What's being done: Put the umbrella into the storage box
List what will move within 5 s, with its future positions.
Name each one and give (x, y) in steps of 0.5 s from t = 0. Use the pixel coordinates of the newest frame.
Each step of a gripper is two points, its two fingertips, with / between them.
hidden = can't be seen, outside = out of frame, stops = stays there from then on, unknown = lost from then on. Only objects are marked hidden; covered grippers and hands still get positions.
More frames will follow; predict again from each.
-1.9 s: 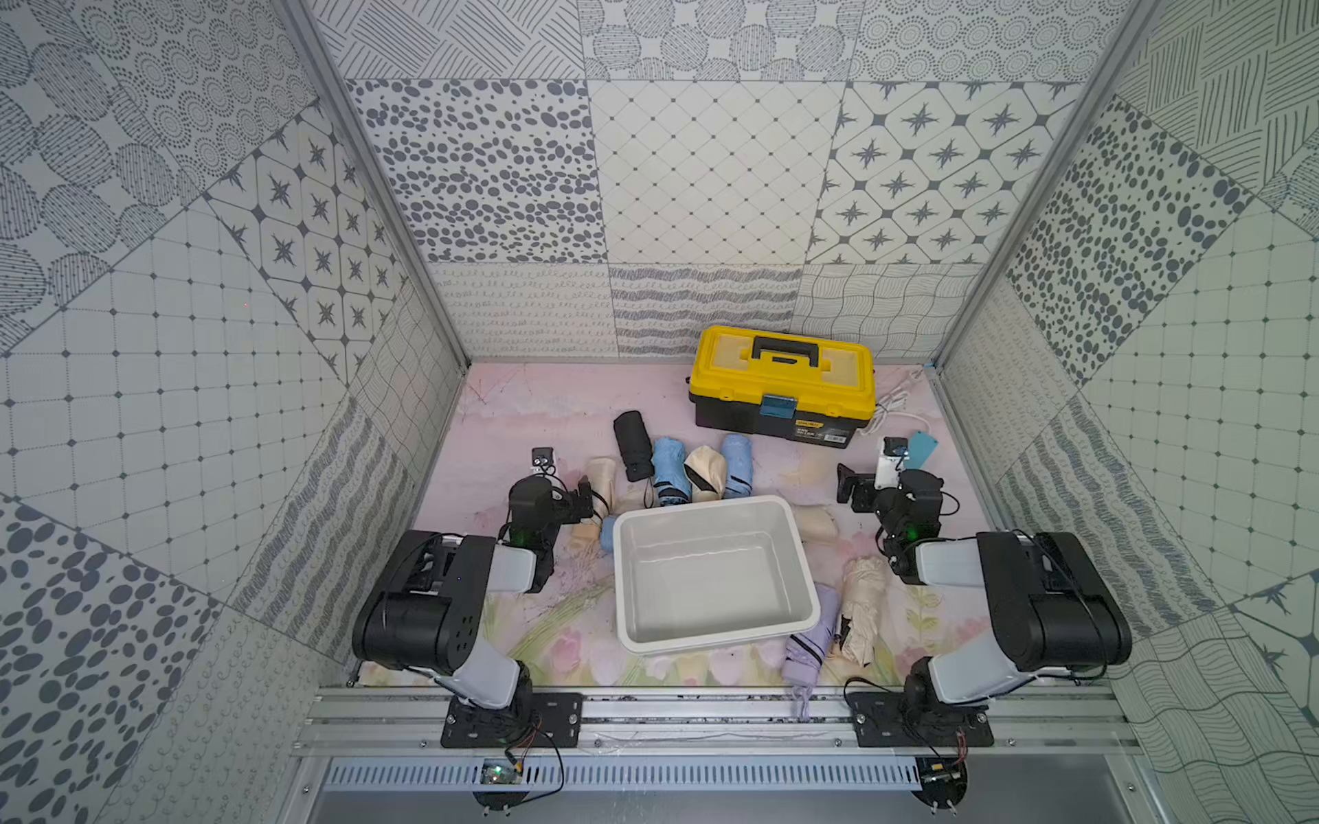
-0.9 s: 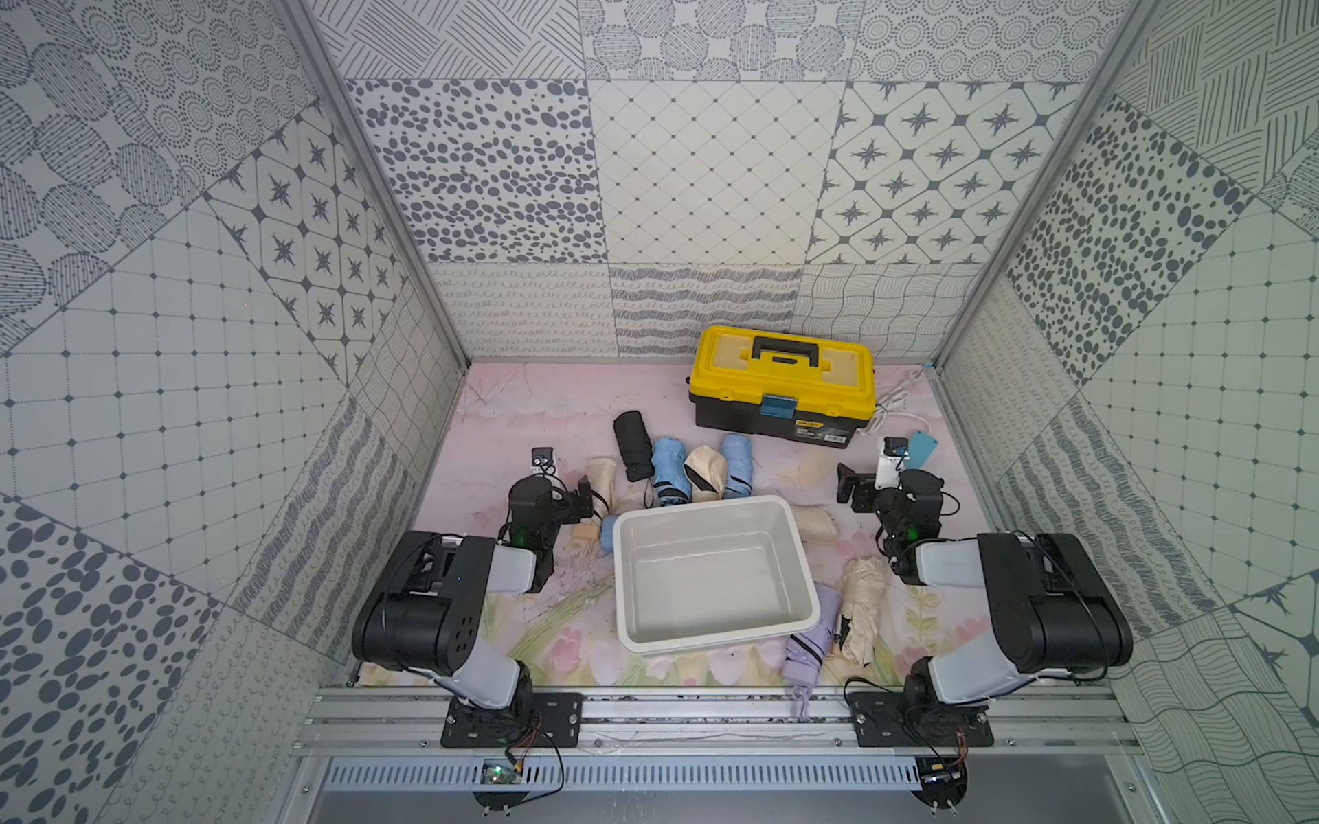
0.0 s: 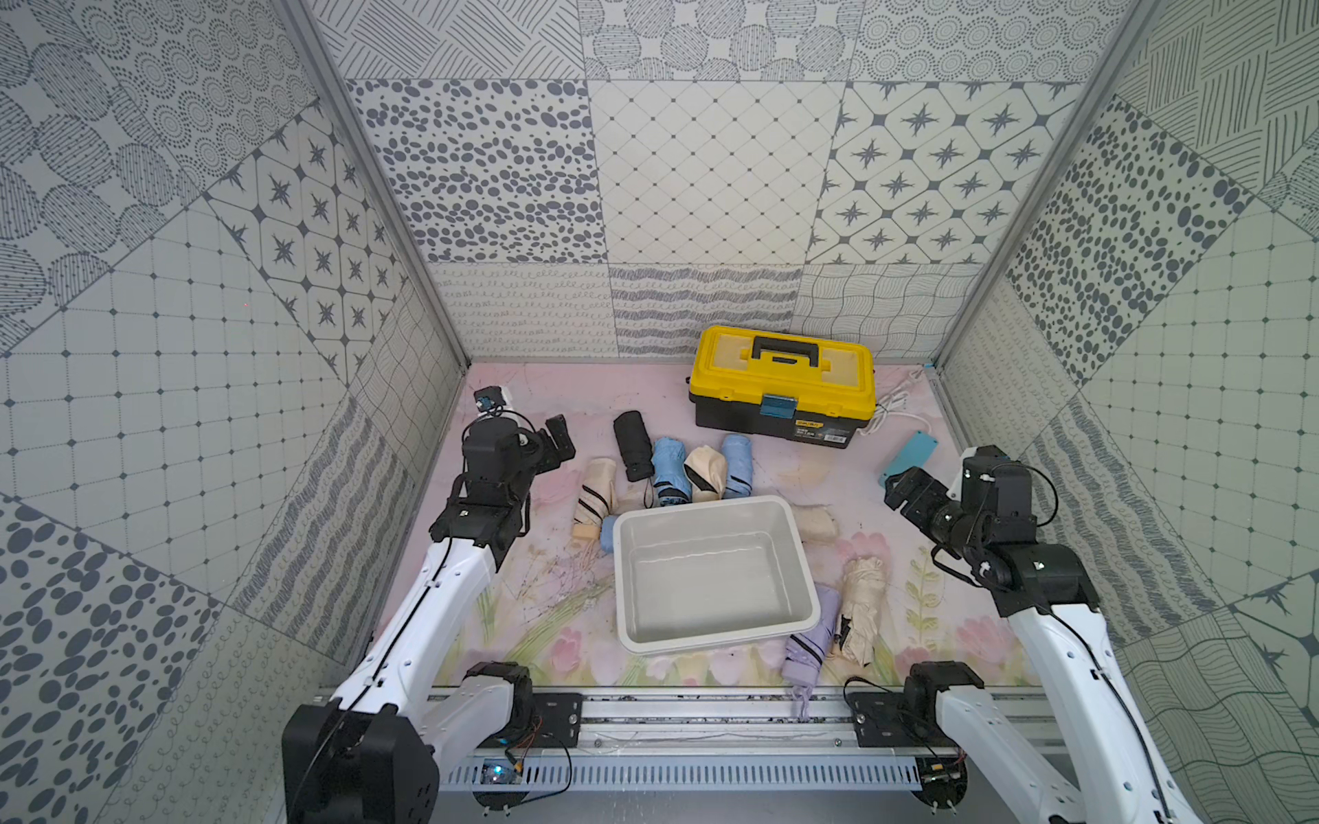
beige folded umbrella: (861, 608) (861, 608) (861, 608) (861, 608) (861, 608) (859, 580) (855, 535) (842, 496) (802, 485) (793, 479) (752, 443)
robot's left gripper: (505, 434)/(556, 418) (538, 465)/(580, 445) (544, 469)/(583, 447) (552, 469)/(588, 447) (559, 450)/(595, 430) (619, 431)/(656, 425) (731, 461)/(772, 473) (791, 486)/(831, 501) (790, 479)/(820, 485) (792, 479)/(806, 480) (759, 454)/(771, 450)
robot's right gripper: (889, 480)/(930, 513) (870, 571)/(919, 603) (849, 580)/(895, 607) (843, 576)/(875, 594) (845, 577)/(871, 591) (877, 551)/(902, 565) (904, 487)/(931, 498) (822, 453)/(847, 459) (784, 439)/(806, 446) (769, 437)/(799, 446) (769, 431)/(801, 447)

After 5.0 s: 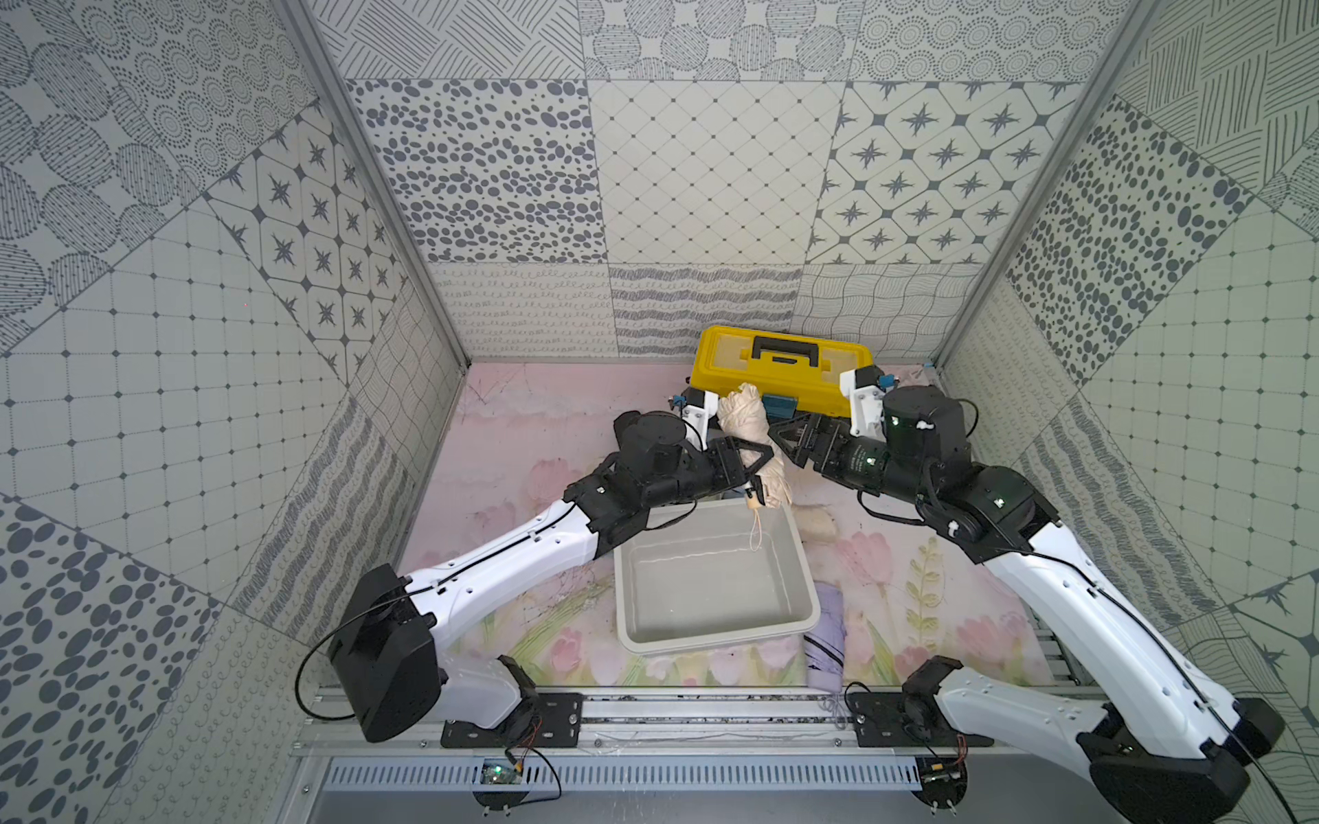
beige folded umbrella: (752, 443) (695, 400) (682, 398) (679, 401) (676, 403) (679, 415) (705, 461) (732, 507) (707, 550) (701, 550) (708, 535)
robot's left gripper: (759, 454)/(771, 450) (701, 410)/(709, 401) (690, 406)/(695, 395) (686, 408)/(688, 395) (680, 414)/(681, 396) (665, 438)/(668, 406) (594, 411)/(649, 412) (651, 448)/(686, 503) (683, 524)/(692, 587) (688, 562)/(689, 597) (689, 570)/(690, 589)
robot's right gripper: (769, 431)/(801, 447) (736, 435)/(754, 459) (712, 436)/(726, 463) (700, 416)/(705, 438) (700, 415)/(701, 427) (706, 416)/(709, 428) (772, 437)/(784, 443) (765, 506)/(776, 498) (738, 549)/(742, 535) (730, 545)/(732, 529) (726, 540)/(733, 511)

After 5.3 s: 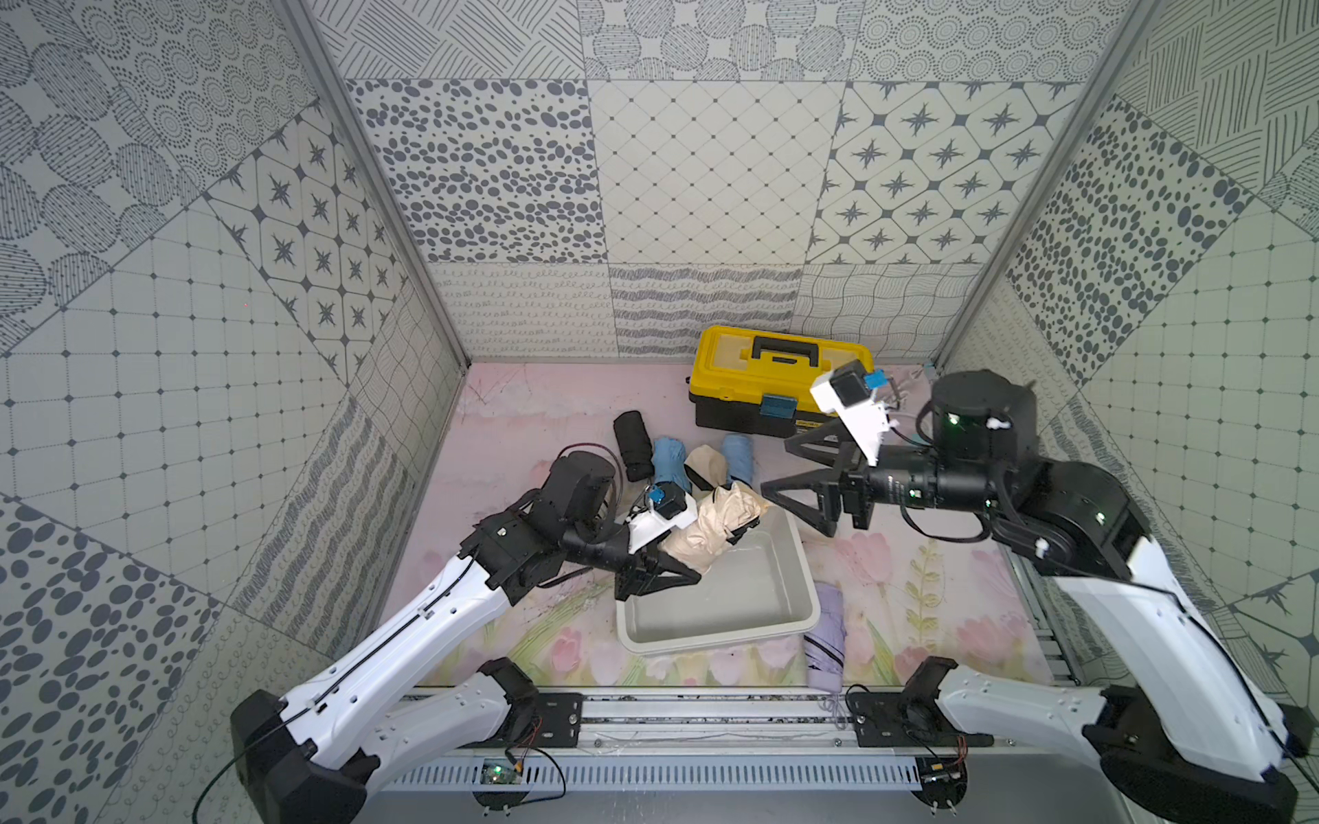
beige folded umbrella: (713, 525) (711, 468) (701, 445) (694, 441) (689, 450) (695, 485) (720, 533) (726, 543) (701, 555) (688, 568) (690, 571)
white plastic storage box: (715, 573) (715, 573) (715, 573) (715, 573) (715, 573) (715, 573) (715, 573) (721, 573) (735, 569) (746, 561) (750, 559)
robot's left gripper: (699, 554)/(702, 572) (719, 509)/(725, 522) (721, 494)/(725, 505) (719, 492)/(723, 503) (703, 488)/(715, 515) (640, 496)/(671, 499) (620, 552)/(663, 535) (624, 567)/(647, 558) (648, 554)/(655, 551) (659, 548)/(665, 544) (661, 547)/(667, 543)
robot's right gripper: (760, 490)/(783, 449) (723, 517)/(749, 498) (700, 468)/(718, 449) (684, 454)/(693, 443) (672, 451)/(678, 445) (687, 471)/(696, 468) (706, 535)/(719, 532) (719, 537)/(733, 536) (684, 550)/(699, 552) (672, 564)/(687, 566) (673, 573)/(689, 575)

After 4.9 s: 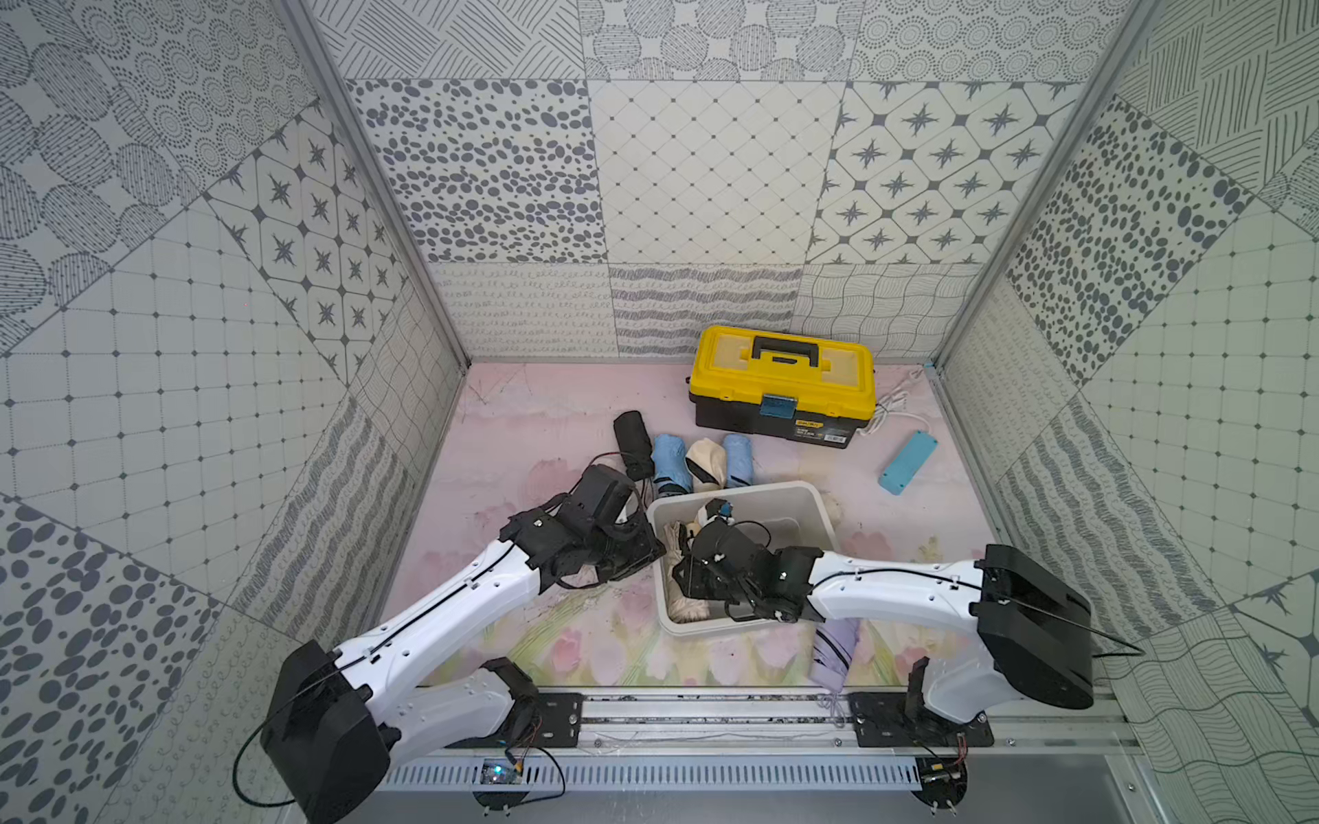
lavender folded umbrella: (835, 641) (835, 641) (835, 641) (835, 641) (835, 641) (835, 641) (837, 639) (847, 631) (873, 618) (894, 606) (907, 582)
robot's left gripper: (661, 547)/(667, 543) (649, 551)/(676, 533) (632, 524)/(667, 507) (625, 523)/(661, 507) (621, 527)/(657, 510) (618, 528)/(653, 509) (616, 526)/(650, 507) (609, 522)/(644, 502) (608, 505)/(644, 486) (609, 498)/(644, 481) (620, 464)/(656, 450)
robot's right gripper: (673, 572)/(689, 574) (670, 564)/(704, 567) (787, 491)/(823, 504) (865, 557)/(909, 591) (831, 590)/(874, 631) (817, 597)/(855, 632) (823, 601)/(855, 628) (841, 597)/(870, 619) (872, 582)/(899, 604) (896, 575)/(921, 599) (910, 552)/(935, 577)

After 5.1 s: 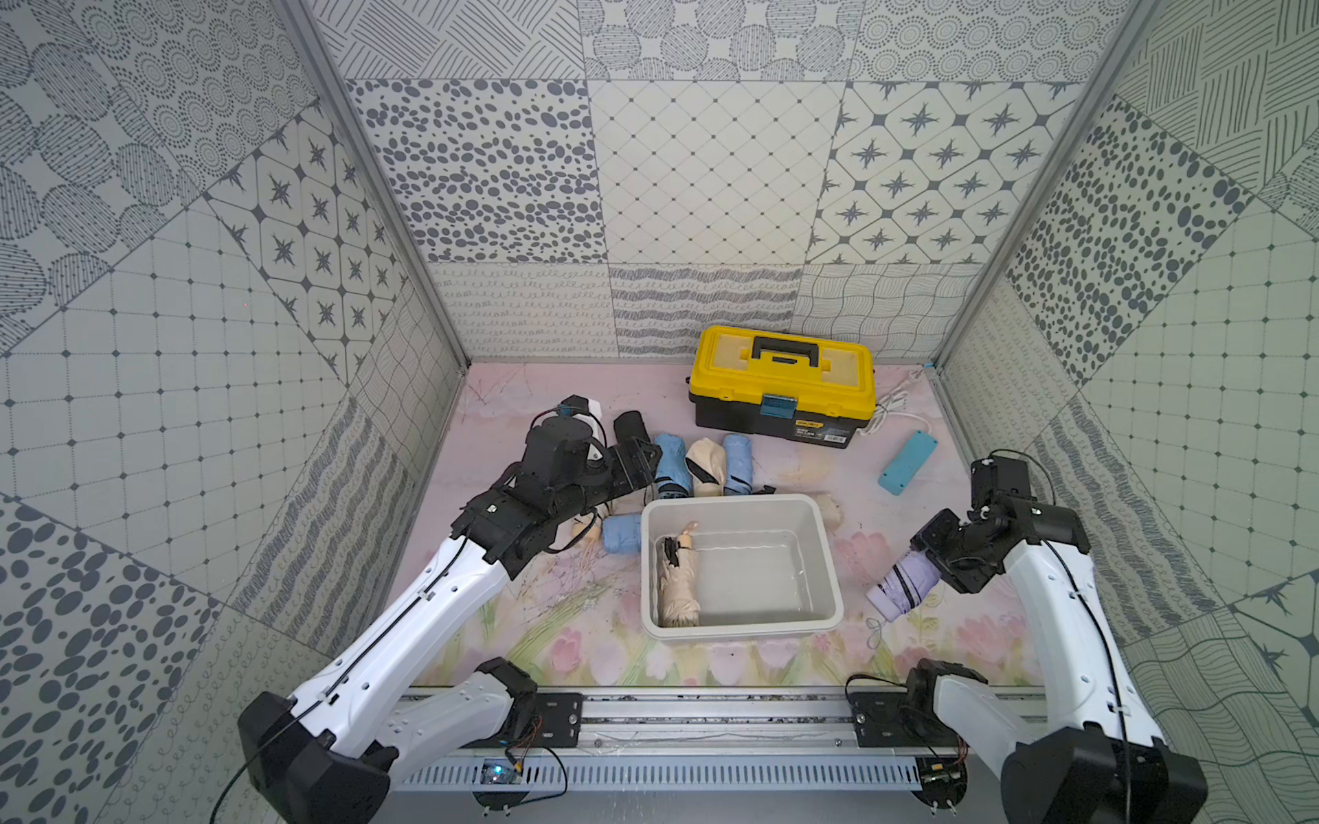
lavender folded umbrella: (909, 579) (905, 553) (888, 530) (852, 512) (816, 494) (799, 484) (795, 480) (785, 474) (752, 471) (750, 494) (746, 511)
robot's left gripper: (623, 461)/(658, 448) (667, 462)/(699, 463) (774, 494)/(812, 518) (786, 496)/(829, 518) (762, 487)/(807, 503) (763, 492)/(790, 503) (767, 493)/(781, 498) (755, 486)/(769, 489) (723, 485)/(738, 484) (719, 506)/(732, 509) (721, 518)/(733, 522)
robot's right gripper: (913, 546)/(937, 572) (916, 510)/(936, 538) (906, 493)/(920, 523) (841, 468)/(853, 496) (818, 455)/(828, 484) (805, 450)/(814, 478) (805, 447)/(814, 475) (802, 440)/(834, 471) (786, 508)/(818, 460) (750, 540)/(745, 474) (742, 540)/(735, 490)

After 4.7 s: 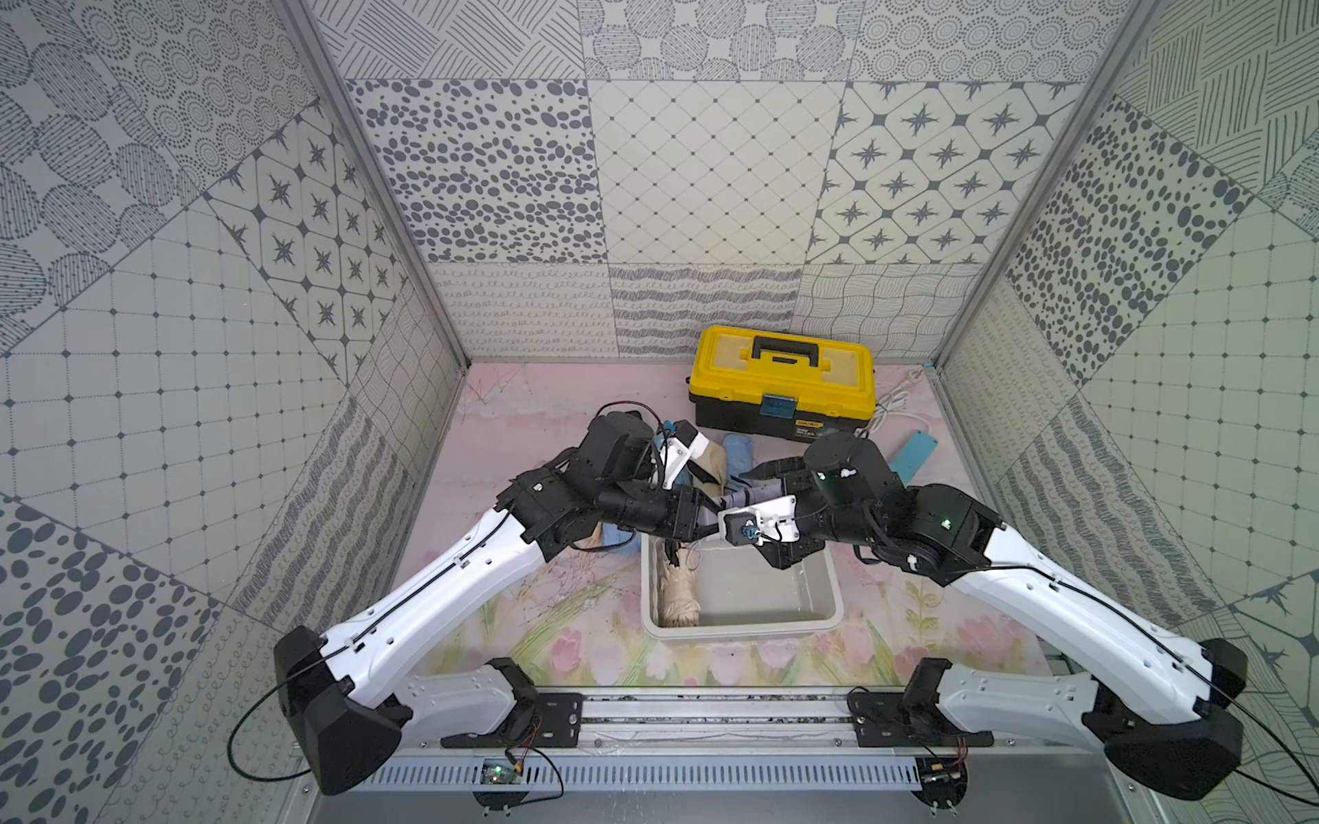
lavender folded umbrella: (748, 505) (744, 515) (732, 536) (728, 542) (744, 560) (734, 571) (723, 577) stops
robot's left gripper: (720, 515)/(733, 518) (719, 519)/(732, 523) (695, 522)/(729, 537) (637, 512)/(679, 518) (597, 520)/(642, 508) (594, 526)/(635, 508) (594, 525)/(635, 506) (587, 518)/(629, 496) (581, 485)/(628, 473) (585, 469)/(628, 465) (593, 474)/(623, 475)
robot's right gripper: (748, 538)/(742, 478) (739, 536)/(734, 502) (733, 556)/(732, 522) (713, 560)/(728, 535) (720, 546)/(747, 538) (715, 557)/(741, 555) (706, 572)/(731, 571) (697, 572)/(743, 572) (721, 543)/(768, 541) stops

